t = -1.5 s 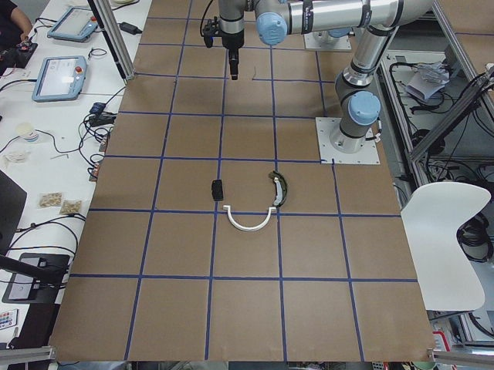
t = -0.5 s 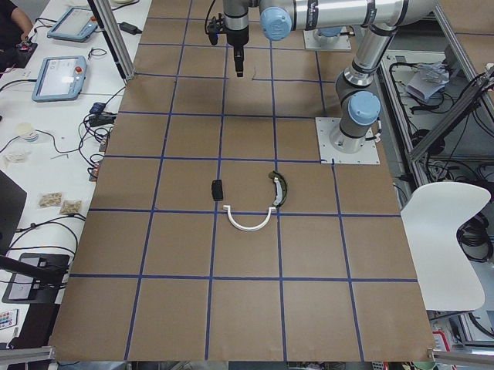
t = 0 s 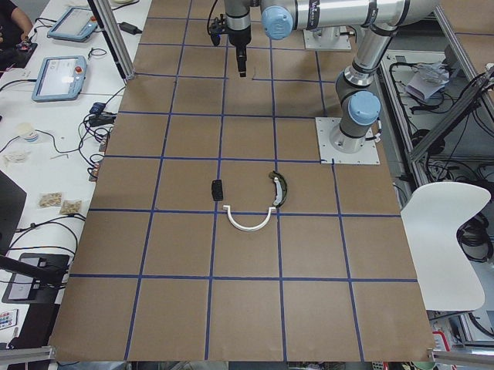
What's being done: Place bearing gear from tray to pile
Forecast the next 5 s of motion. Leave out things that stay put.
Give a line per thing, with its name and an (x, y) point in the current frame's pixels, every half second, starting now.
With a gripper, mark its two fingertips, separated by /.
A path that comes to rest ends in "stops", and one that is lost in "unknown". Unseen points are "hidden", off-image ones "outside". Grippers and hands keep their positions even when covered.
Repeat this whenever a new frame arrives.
robot's right gripper: outside outside outside outside outside outside outside outside (226, 2)/outside (226, 46)/(226, 43) (235, 83)/(237, 79)

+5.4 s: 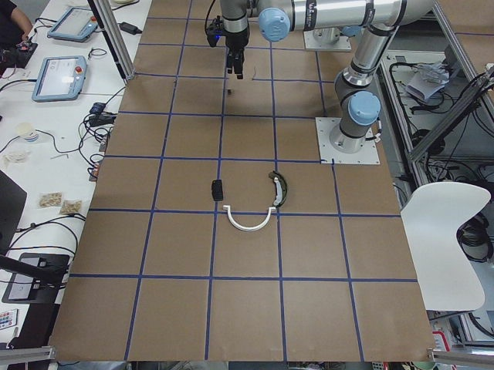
small black bearing gear: (229, 92) (229, 92) (230, 93) (231, 96) (231, 96) (231, 96) (231, 96) (231, 96) (228, 94) (222, 118) (217, 141)
robot's left gripper: (241, 79)/(242, 63) (234, 80)/(236, 65) (224, 82)/(230, 68) (218, 89)/(228, 77) (222, 96)/(232, 84) (222, 101)/(233, 89) (225, 102)/(235, 91) (229, 100)/(234, 96) (228, 96)/(230, 94) (217, 104)/(219, 102) (220, 149)/(220, 146)
robot's right gripper: (232, 77)/(235, 68) (220, 30)/(222, 20) outside outside outside outside outside outside outside outside (224, 6)/(223, 4)

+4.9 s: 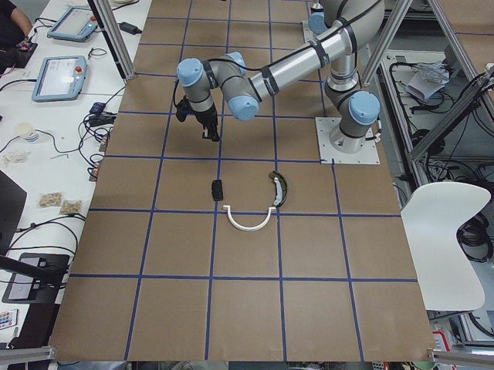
small black bearing gear: (216, 139) (227, 157) (238, 175) (242, 181) (244, 185) (243, 184) (243, 182) (243, 180) (246, 179) stops
robot's left gripper: (218, 144)/(218, 141) (234, 172)/(235, 169) (241, 182)/(241, 179) (244, 187)/(244, 175) (243, 188)/(243, 168) (241, 183)/(241, 167) (241, 183)/(242, 166) (242, 183)/(243, 167) (242, 182)/(243, 169) (236, 179)/(238, 160) (215, 135)/(219, 118)
robot's right gripper: (224, 3)/(223, 1) (228, 41)/(228, 38) (237, 72)/(237, 70) (240, 81)/(240, 78) (223, 45)/(223, 34) outside outside stops

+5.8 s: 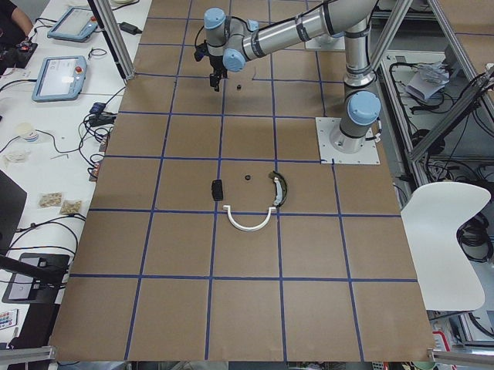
small black bearing gear: (239, 87) (239, 87) (239, 87) (239, 87) (239, 87) (239, 87) (237, 93) (231, 118) (226, 142) (224, 163) (234, 174)
robot's left gripper: (218, 92)/(225, 79) (225, 91)/(232, 79) (231, 93)/(240, 81) (235, 94)/(242, 83) (236, 93)/(241, 85) (236, 93)/(240, 87) (236, 90)/(238, 87) (222, 93)/(224, 90) (213, 135)/(213, 131) (233, 171)/(233, 166) (245, 179)/(244, 174)

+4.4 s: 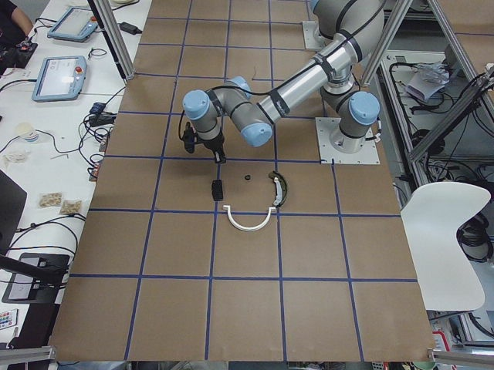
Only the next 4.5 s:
small black bearing gear: (222, 161) (232, 172) (241, 182) (245, 185) stops
robot's left gripper: (228, 166)/(227, 161) (244, 178)/(243, 173) (246, 182)/(246, 177) (246, 185)/(244, 176) (241, 185)/(238, 166) (216, 140)/(218, 121) (221, 83)/(223, 65) (234, 70)/(236, 53) (237, 70)/(239, 55) (237, 73)/(239, 57)

